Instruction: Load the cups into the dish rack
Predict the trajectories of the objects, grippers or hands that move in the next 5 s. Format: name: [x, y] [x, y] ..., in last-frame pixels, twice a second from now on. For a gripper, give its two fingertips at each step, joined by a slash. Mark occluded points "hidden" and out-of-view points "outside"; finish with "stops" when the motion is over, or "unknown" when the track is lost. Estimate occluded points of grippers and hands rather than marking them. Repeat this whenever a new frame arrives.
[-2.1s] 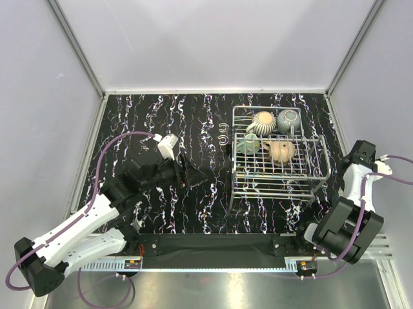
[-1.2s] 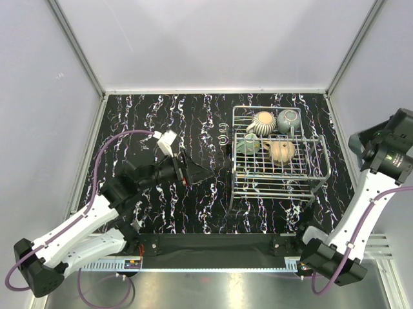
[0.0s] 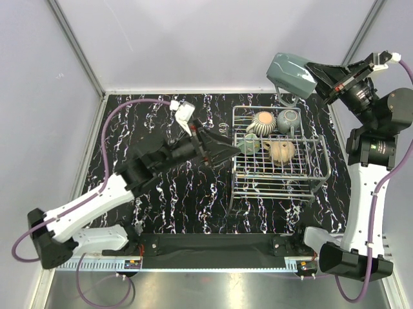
tall teal mug: [291, 77] [278, 84] [269, 90] [263, 94] [248, 98] [232, 101] [217, 103] [210, 97] [220, 100] [231, 100] [238, 108]
robot's left gripper: [232, 140]/[240, 149] [253, 113]/[263, 122] [266, 109]/[274, 113] [267, 110]/[271, 113] [258, 116]/[261, 118] [237, 115]/[239, 116] [217, 119]/[219, 120] [207, 112]/[210, 113] [213, 112]/[216, 113] [225, 110]/[227, 111] [232, 120]/[234, 121]
robot's right gripper: [306, 66]/[306, 66] [291, 74]/[291, 74] [280, 80]/[280, 80] [273, 83]/[273, 83] [270, 88]/[266, 93] [266, 93]/[263, 104] [263, 105]/[266, 115] [283, 112]/[292, 116] [299, 110]/[306, 112] [305, 111]/[312, 113] [302, 115]/[308, 117]

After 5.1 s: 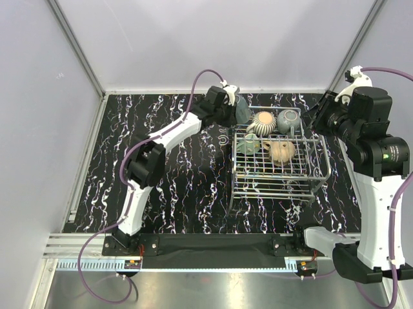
tall teal mug: [239, 109] [245, 112] [247, 113] [248, 113] [249, 113] [251, 115] [252, 119] stops
striped cream mug: [263, 124] [265, 124] [267, 124] [267, 124] [268, 124] [270, 128] [272, 131] stops
robot's left gripper: [233, 122]/[235, 122] [239, 124]/[242, 125] [241, 124]/[243, 125] [241, 124]/[243, 124] [242, 124]/[244, 125] [247, 127]/[249, 128] [246, 130]/[248, 131] [243, 131]/[245, 132] [239, 127]/[250, 130] [236, 120]/[250, 124] [204, 111]/[220, 112]
robot's right gripper: [302, 115]/[308, 117] [302, 116]/[306, 118] [301, 116]/[305, 118] [300, 117]/[303, 118] [299, 119]/[302, 119] [297, 119]/[300, 120] [297, 120]/[299, 121] [295, 121]/[297, 122] [294, 121]/[297, 122] [295, 121]/[298, 122] [293, 125]/[298, 126]

